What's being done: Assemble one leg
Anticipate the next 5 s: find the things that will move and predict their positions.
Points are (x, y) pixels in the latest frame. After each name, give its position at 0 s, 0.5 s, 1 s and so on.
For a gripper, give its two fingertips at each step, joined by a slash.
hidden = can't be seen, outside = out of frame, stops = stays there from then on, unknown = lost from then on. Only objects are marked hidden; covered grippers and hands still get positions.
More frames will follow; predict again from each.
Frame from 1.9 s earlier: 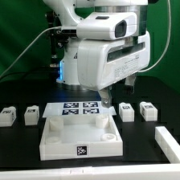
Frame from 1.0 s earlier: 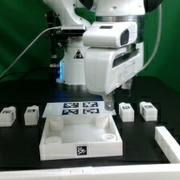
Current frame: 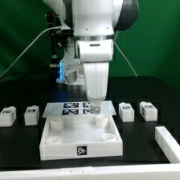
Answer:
white square tabletop: (81, 137) (81, 137) (81, 137) (80, 137) (75, 137) (75, 137) (82, 144) (108, 148) (123, 149) (126, 150) (127, 150)
gripper: (97, 112)/(95, 103) (89, 123)/(89, 113) (80, 126)/(82, 115) (81, 122)/(81, 119) (81, 121)/(81, 120) (81, 121)/(81, 120) (83, 125)/(83, 124) (109, 133)/(109, 132) (121, 133)/(121, 132) (121, 134)/(121, 133) (122, 138)/(119, 129)

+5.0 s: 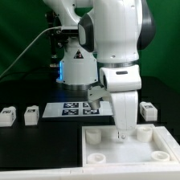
gripper: (122, 138)/(119, 129) (123, 140)/(118, 127) (122, 140)/(118, 127) (134, 123)/(141, 113) (138, 121)/(160, 114) (146, 117)/(171, 111) (149, 110)/(173, 105) (146, 111)/(171, 107) (144, 109)/(168, 107) (143, 109)/(167, 109) (140, 112)/(163, 112)

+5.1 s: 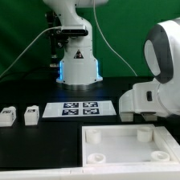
white table leg with tags: (148, 111) (148, 111) (150, 111) (151, 111) (151, 109) (153, 83) (156, 72) (156, 70) (158, 58) (160, 57) (167, 100)
gripper: (140, 113)/(163, 113) (142, 112)/(165, 112) (147, 112)/(159, 112) (148, 112)/(158, 112) (148, 112)/(159, 112) (148, 86)/(160, 86) (151, 66)/(164, 66) (150, 65)/(163, 64) (152, 48)/(167, 47) (154, 48)/(169, 47) (160, 86)/(176, 84)

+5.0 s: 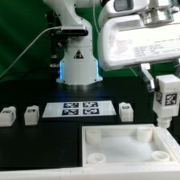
white table leg with tags: (167, 100) (162, 109) (164, 119) (167, 123) (168, 129) (163, 133) (164, 137) (162, 137) (160, 137) stops
gripper: (160, 86)/(176, 84) (153, 98)/(170, 96) (154, 113)/(170, 110) (158, 115)/(174, 112) (160, 120)/(176, 117) (154, 123)/(170, 120) (155, 129)/(171, 126) (153, 128)/(170, 125) (144, 129)/(178, 124) (143, 130)/(178, 124) (140, 126)/(176, 120)

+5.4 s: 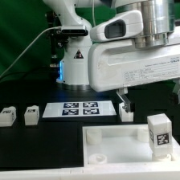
white table leg with tags: (160, 137) (160, 137) (160, 137) (161, 137) (162, 137) (162, 137) (166, 137) (168, 138) (168, 138) (169, 138) (167, 137)
gripper: (135, 111)/(171, 104) (144, 120)/outside (147, 134)/outside (155, 132)/(178, 128) (156, 130)/(175, 133) (154, 129)/(167, 135) (165, 128)/(170, 136) (166, 125)/(177, 138) (156, 121)/outside (149, 131)/outside (157, 131)/(178, 132)

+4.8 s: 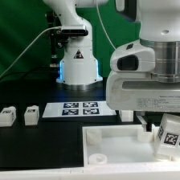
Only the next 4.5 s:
white table leg with tags: (169, 138) (164, 137) (166, 138) (159, 138) (159, 138) (159, 138) (161, 138) stops
gripper: (150, 131)/outside (159, 130)/(176, 134) (166, 131)/(178, 138) (169, 130)/outside (157, 130)/outside (147, 133)/outside (153, 136)/outside (159, 135)/(172, 139) (167, 137)/(173, 143) (158, 134)/outside

